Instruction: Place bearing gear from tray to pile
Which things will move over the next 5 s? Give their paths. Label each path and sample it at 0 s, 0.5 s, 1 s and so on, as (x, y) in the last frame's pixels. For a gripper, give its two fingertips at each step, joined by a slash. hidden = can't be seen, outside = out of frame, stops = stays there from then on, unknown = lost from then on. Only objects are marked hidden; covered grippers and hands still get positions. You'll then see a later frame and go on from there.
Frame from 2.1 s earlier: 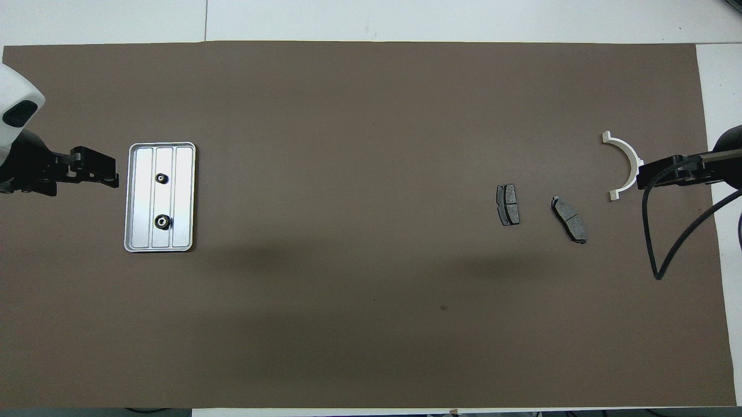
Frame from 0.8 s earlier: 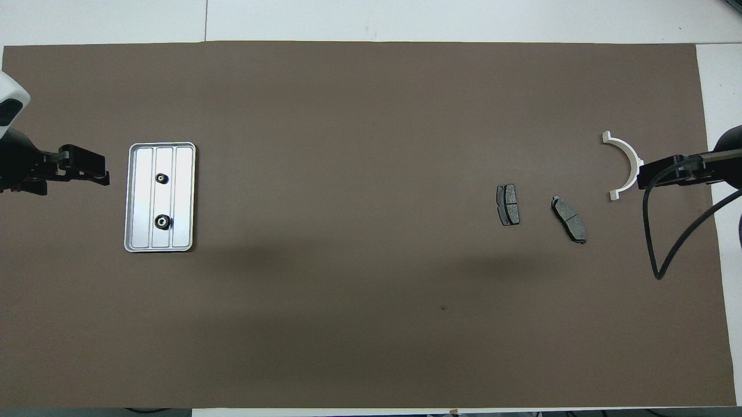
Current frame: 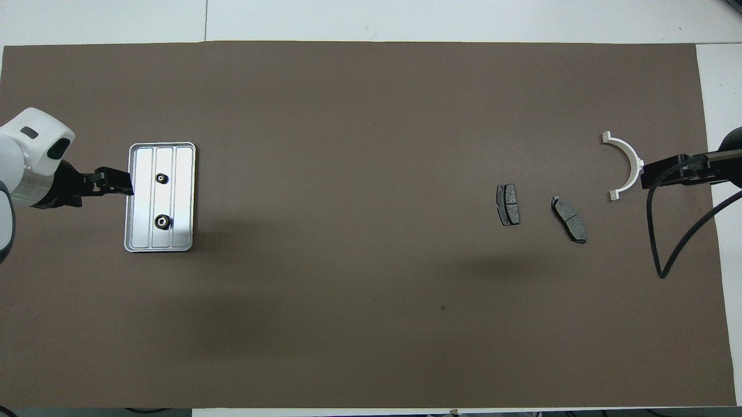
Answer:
larger black bearing gear: (162, 221) (162, 221) (162, 221) (162, 221) (162, 221) (162, 221) (194, 211) (243, 194) (314, 195) hidden hidden
robot's left gripper: (126, 188)/(77, 199) (147, 202)/(107, 211) (165, 211)/(132, 218) (171, 219)/(142, 225) (174, 218)/(146, 224) (172, 218)/(151, 222) (165, 210)/(150, 213) (240, 187)/(225, 193) (335, 194)/(320, 202) (384, 205)/(371, 213) (396, 207)/(383, 215)

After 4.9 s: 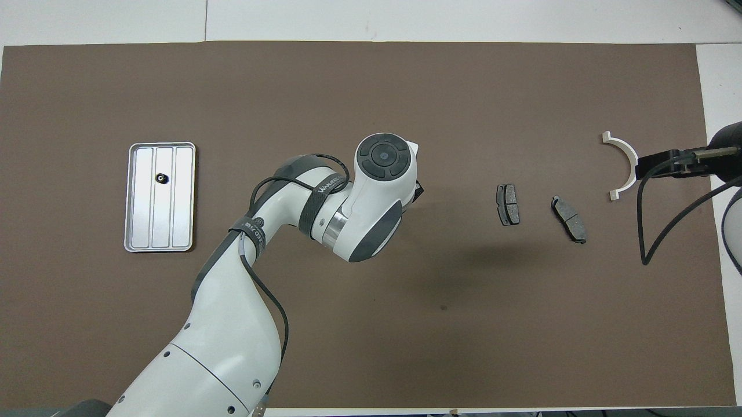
robot's left gripper: (396, 207)/(383, 215) (395, 207)/(382, 215) (395, 207)/(383, 215) (394, 209)/(382, 216) (399, 207)/(379, 219) (389, 187)/(355, 211) (325, 156)/(286, 176) (225, 145)/(184, 153) (183, 152)/(148, 156) (171, 166)/(137, 172) (171, 173)/(141, 179)
robot's right gripper: (702, 168)/(641, 172) (698, 169)/(638, 172) (696, 169)/(636, 172) (694, 170)/(635, 173) (691, 165)/(632, 168) (675, 155)/(619, 159) (566, 140)/(515, 140) (460, 175)/(412, 174) (430, 203)/(384, 204) (410, 214)/(369, 215) (416, 217)/(376, 217)

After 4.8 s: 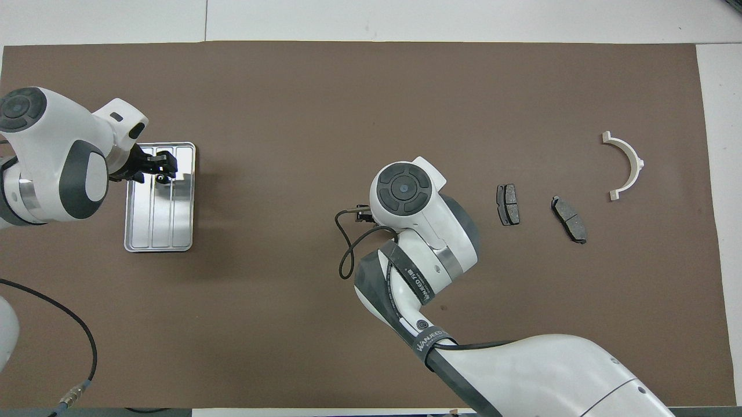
smaller black bearing gear: (161, 178) (161, 178) (161, 178) (161, 178) (161, 178) (161, 178) (170, 165) (243, 167) (286, 169) hidden hidden
robot's left gripper: (170, 172)/(141, 177) (171, 172)/(142, 177) (173, 173)/(144, 178) (172, 175)/(147, 179) (167, 176)/(148, 180) (164, 177)/(154, 178) (176, 164)/(166, 166) (233, 151)/(222, 156) (327, 176)/(317, 181) (375, 192)/(366, 198) (372, 203)/(364, 209)
robot's right gripper: (413, 216)/(373, 217) (416, 216)/(376, 216) (410, 213)/(370, 213) (408, 212)/(368, 213) (393, 212)/(374, 212) (398, 196)/(382, 196) (497, 132)/(480, 135) (594, 127)/(578, 133) (591, 151)/(577, 156) (589, 156)/(575, 161) (584, 160)/(570, 165)

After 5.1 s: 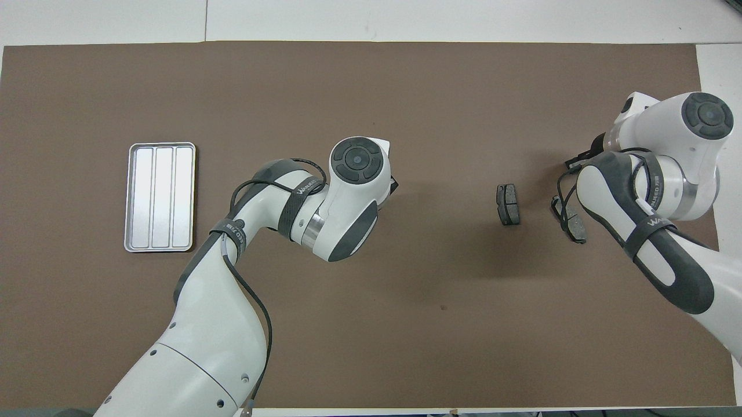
robot's left gripper: (372, 203)/(364, 209) (377, 199)/(355, 215) (358, 175)/(326, 203) (264, 147)/(224, 176) (166, 155)/(115, 178) (114, 184)/(57, 201) (109, 207)/(51, 222) (106, 197)/(49, 207) (107, 197)/(49, 204) (112, 196)/(52, 200) (109, 194)/(48, 197)
robot's right gripper: (583, 161)/(569, 166) (594, 155)/(561, 168) (593, 141)/(553, 154) (512, 148)/(467, 153) (431, 183)/(385, 185) (398, 193)/(355, 195) (389, 186)/(347, 187) (389, 189)/(348, 190) (395, 199)/(355, 200) (393, 204)/(353, 206) (391, 205)/(356, 207)

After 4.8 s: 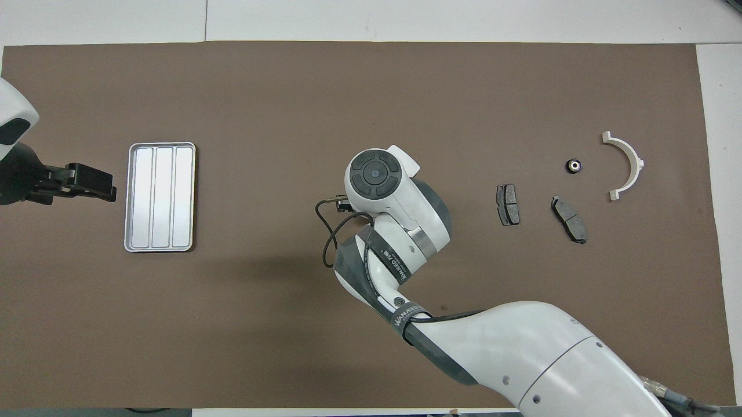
robot's right gripper: (391, 205)/(355, 207) (385, 207)/(360, 208) (376, 208)/(366, 209) (394, 188)/(383, 189) (473, 143)/(462, 145) (557, 139)/(547, 142) (554, 156)/(544, 159) (549, 165)/(539, 168) (547, 170)/(537, 173) (545, 172)/(536, 175) (557, 165)/(529, 172)

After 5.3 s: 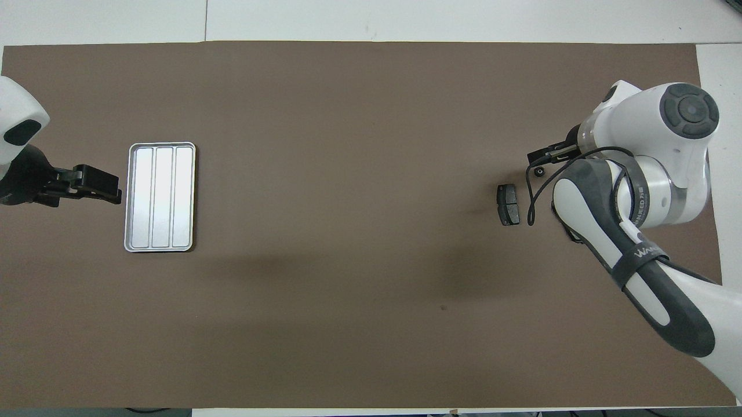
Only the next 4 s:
robot's right gripper: (576, 148)/(536, 159) (644, 147)/(589, 159) (695, 175)/(629, 182) (697, 188)/(631, 189) (697, 200)/(631, 201) (705, 204)/(640, 207) (712, 206)/(646, 212) (712, 207)/(647, 213) unknown

